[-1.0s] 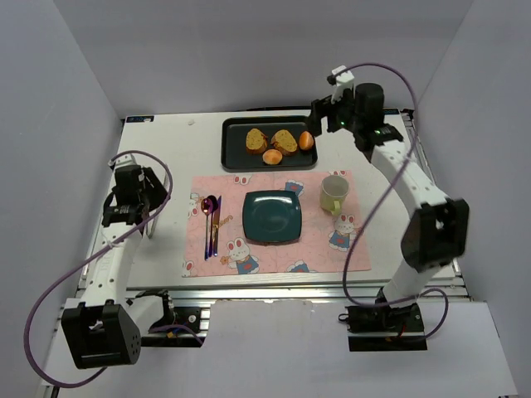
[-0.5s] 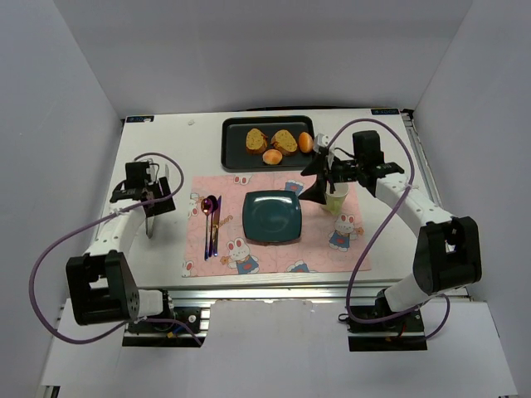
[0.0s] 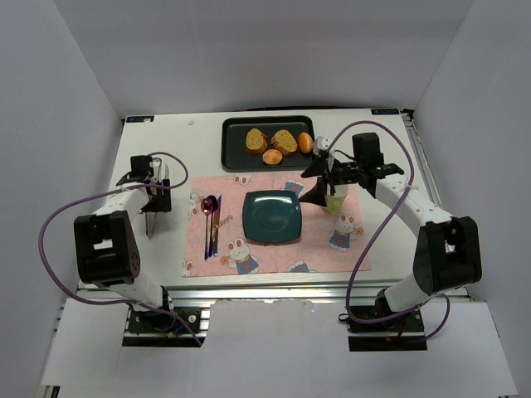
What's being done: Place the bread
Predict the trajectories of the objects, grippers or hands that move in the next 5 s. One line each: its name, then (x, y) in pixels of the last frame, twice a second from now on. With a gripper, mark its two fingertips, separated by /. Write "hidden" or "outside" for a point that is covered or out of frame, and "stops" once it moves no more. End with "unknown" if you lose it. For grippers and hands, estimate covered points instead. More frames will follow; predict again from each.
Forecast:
metal tongs: (158, 201) (151, 200) (153, 191) (193, 159) (226, 153) (237, 155) (237, 148) (228, 139) (229, 145) (231, 145) (233, 148)
robot's left gripper: (142, 212)/(163, 211) (137, 216)/(155, 214) (147, 204)/(154, 204) (168, 193)/(169, 192) (224, 158)/(226, 156) (236, 163)/(241, 157) (237, 156)/(242, 151) (230, 144)/(236, 139) (228, 149)/(234, 145) (229, 152)/(236, 147) (231, 154)/(238, 149)
robot's right gripper: (298, 199)/(301, 176) (299, 199)/(301, 177) (299, 198)/(302, 176) (303, 196)/(307, 174) (304, 193)/(309, 172) stops

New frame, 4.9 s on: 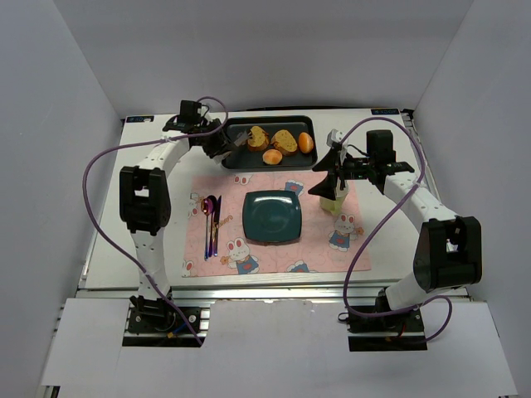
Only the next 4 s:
metal tongs: (232, 147) (236, 156) (234, 152) (229, 158) (243, 213) (240, 222) (230, 199) (173, 184) (158, 197)
bread slice: (258, 138) (256, 138) (255, 135) (255, 133) (276, 193) (275, 212) stops
robot's left gripper: (231, 154)/(238, 149) (237, 163)/(240, 161) (235, 155)/(238, 154) (232, 169)/(235, 167) (243, 225)/(247, 224) (236, 228)/(245, 227) (231, 202)/(233, 201) (163, 199)/(165, 199) (155, 205)/(166, 206)
robot's right gripper: (308, 191)/(312, 170) (307, 191)/(312, 170) (308, 191)/(312, 170) (310, 192)/(315, 170) (311, 191)/(316, 169) (312, 190)/(317, 168) (312, 190)/(317, 168) (298, 203)/(299, 177) (297, 199)/(302, 174)

